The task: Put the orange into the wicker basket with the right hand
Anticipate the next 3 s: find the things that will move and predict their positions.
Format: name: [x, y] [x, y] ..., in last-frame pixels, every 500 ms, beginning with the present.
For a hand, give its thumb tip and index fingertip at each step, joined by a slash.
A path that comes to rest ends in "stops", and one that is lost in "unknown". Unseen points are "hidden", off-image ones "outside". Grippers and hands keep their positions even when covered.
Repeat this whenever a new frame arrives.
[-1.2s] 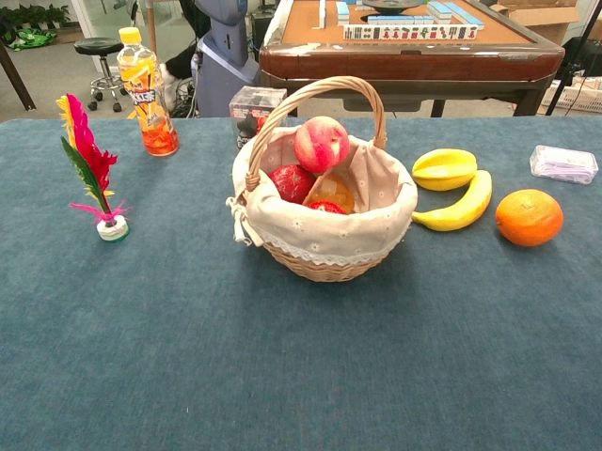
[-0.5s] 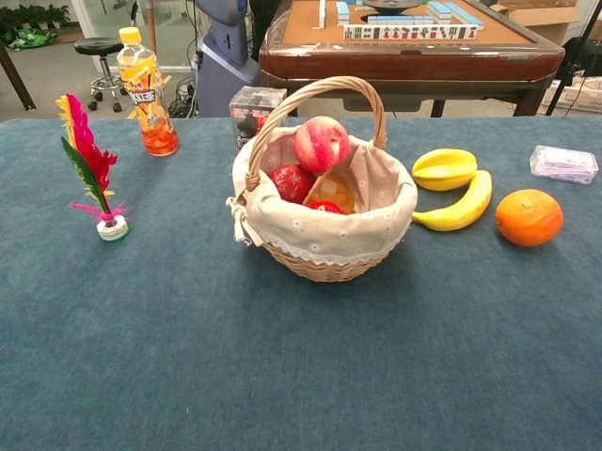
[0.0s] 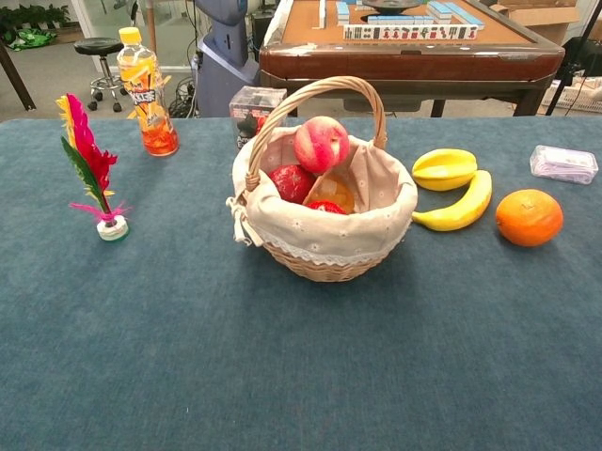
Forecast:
orange: [529, 217] [529, 217] [529, 217] [526, 213] [493, 178] [432, 162] [381, 179]
right robot hand: outside [573, 217]/[522, 140] [551, 236]/[503, 169] [536, 233]/[499, 186] [504, 199]/[466, 149] [447, 185]/[404, 107] [462, 175]/[413, 82]

